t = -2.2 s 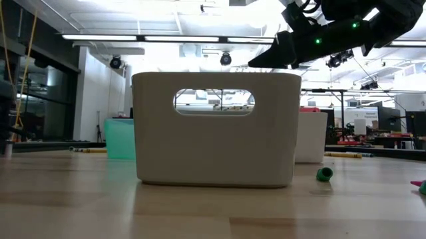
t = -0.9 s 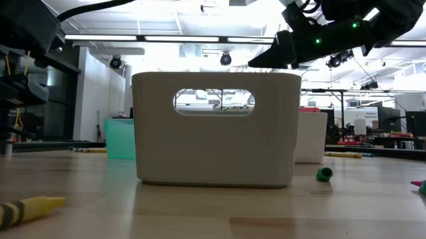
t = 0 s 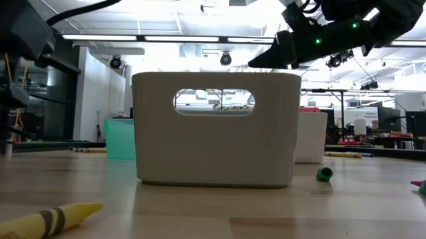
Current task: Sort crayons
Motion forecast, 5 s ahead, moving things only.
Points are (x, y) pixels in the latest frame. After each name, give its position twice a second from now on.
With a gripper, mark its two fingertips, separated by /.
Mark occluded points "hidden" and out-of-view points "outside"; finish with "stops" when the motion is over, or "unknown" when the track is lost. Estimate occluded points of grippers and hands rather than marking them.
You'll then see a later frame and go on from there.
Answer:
yellow crayon: hidden hidden hidden hidden (3, 152) (30, 115) (99, 90) (177, 69) (218, 59) (232, 60) (231, 77)
robot's left gripper: outside outside outside outside outside (48, 103)/(48, 103) (150, 75)/(150, 75) (200, 44)/(200, 44) (229, 61)/(229, 61) (232, 49)/(232, 49) (232, 54)/(232, 54)
robot's right gripper: (249, 65)/(252, 65) (249, 66)/(252, 67) (249, 66)/(252, 67) (249, 67)/(252, 67) (249, 67)/(253, 67) (250, 68)/(253, 68) (250, 69)/(253, 69) (248, 62)/(252, 62) (247, 52)/(251, 53) (244, 49)/(246, 52) (245, 55)/(246, 58)

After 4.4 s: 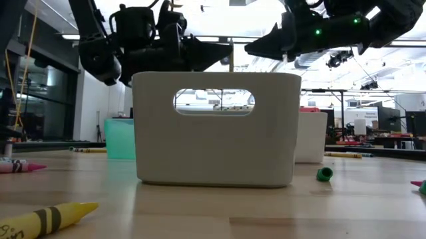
yellow crayon: (232, 57) (231, 73) (231, 86) hidden hidden hidden hidden hidden hidden hidden hidden
orange-yellow crayon: (343, 155) (343, 155) (343, 155) (343, 155) (343, 155) (343, 155) (343, 155) (343, 155) (339, 150) (328, 131) hidden
robot's left gripper: (232, 49)/(232, 49) (232, 52)/(232, 52) (232, 56)/(232, 54) (217, 39)/(217, 33) (188, 26)/(186, 20) (187, 25)/(185, 19) (187, 25)/(185, 19) (187, 26)/(185, 20) (187, 26)/(185, 20) (186, 34)/(186, 30) (186, 34)/(186, 29)
robot's right gripper: (245, 49)/(247, 51) (245, 54)/(246, 58) (245, 54)/(246, 57) (248, 65)/(248, 68) (259, 61)/(260, 64) (329, 122)/(336, 120) (337, 145)/(343, 144) (346, 158)/(351, 156) (348, 157)/(348, 157) (313, 109)/(313, 109) (285, 94)/(285, 94)

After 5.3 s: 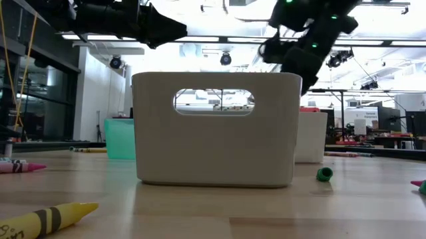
light blue crayon: (9, 162) (9, 162) (9, 162) (9, 162) (9, 162) (9, 162) (9, 162) (9, 162) (9, 162) (14, 163) (21, 163)
robot's left gripper: (186, 34)/(186, 29) (186, 35)/(186, 31) (186, 35)/(186, 30) (186, 35)/(186, 30) (186, 35)/(186, 30) (185, 41)/(184, 37) (185, 42)/(184, 37) (185, 40)/(185, 35) (181, 32)/(177, 21) (120, 25)/(94, 14) (122, 58)/(92, 48)
robot's right gripper: (275, 114)/(275, 114) (277, 141)/(277, 141) (279, 150)/(279, 150) (280, 151)/(278, 151) (282, 143)/(278, 144) (277, 96)/(274, 99) (310, 90)/(311, 92) (307, 92)/(309, 95) (273, 72)/(277, 76) (280, 86)/(286, 89) (279, 84)/(284, 93)

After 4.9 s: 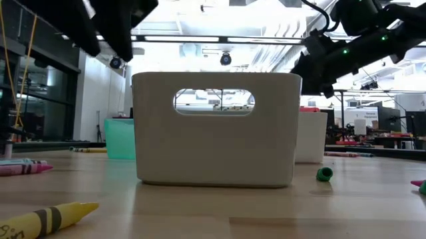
yellow crayon with black stripes: (33, 223) (33, 223) (33, 223) (33, 223) (33, 223) (33, 223) (33, 223) (21, 214) hidden hidden hidden
robot's left gripper: (127, 58)/(99, 52) outside outside (24, 208)/outside (78, 166)/(44, 137) (11, 69)/outside (4, 155)/(4, 155) outside outside outside outside
robot's right gripper: (278, 85)/(284, 93) (284, 78)/(286, 89) (284, 77)/(287, 88) (285, 79)/(287, 89) (285, 80)/(288, 90) (285, 81)/(288, 91) (286, 82)/(289, 92) (286, 84)/(290, 93) stops

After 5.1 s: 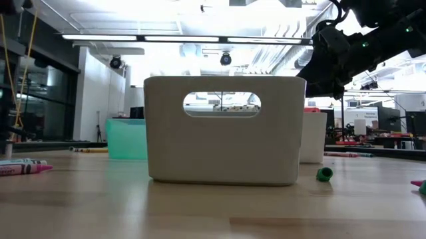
yellow crayon with black stripes: hidden hidden hidden hidden (3, 131) (96, 105) hidden hidden (205, 56) (221, 52) (236, 58)
robot's left gripper: outside outside outside outside outside (120, 94)/(120, 94) (150, 103)/(150, 103) (175, 78)/(175, 78) (210, 40)/(210, 40) (221, 45)/(221, 45) (238, 50)/(238, 50)
robot's right gripper: (288, 87)/(291, 96) (288, 87)/(291, 96) (288, 87)/(291, 96) (288, 87)/(291, 96) (288, 88)/(292, 97) (288, 89)/(292, 98) (290, 91)/(293, 99) (290, 92)/(294, 100) (289, 92)/(294, 99) (265, 68)/(269, 75) (266, 17)/(269, 27)

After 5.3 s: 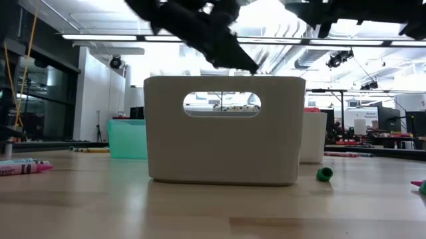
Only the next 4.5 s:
robot's left gripper: (256, 72)/(256, 72) (263, 118)/(263, 118) (254, 131)/(254, 131) (250, 133)/(250, 134) (244, 98)/(246, 97) (241, 57)/(244, 53) (206, 49)/(208, 43) (175, 77)/(180, 75) (110, 130)/(119, 130) (94, 144)/(101, 146)
robot's right gripper: outside/(286, 6) outside/(292, 5) outside/(292, 5) outside/(292, 5) outside/(292, 7) outside/(291, 10) (290, 9)/(289, 20) (288, 22)/(289, 31) (280, 40)/(285, 47) (279, 45)/(284, 52)

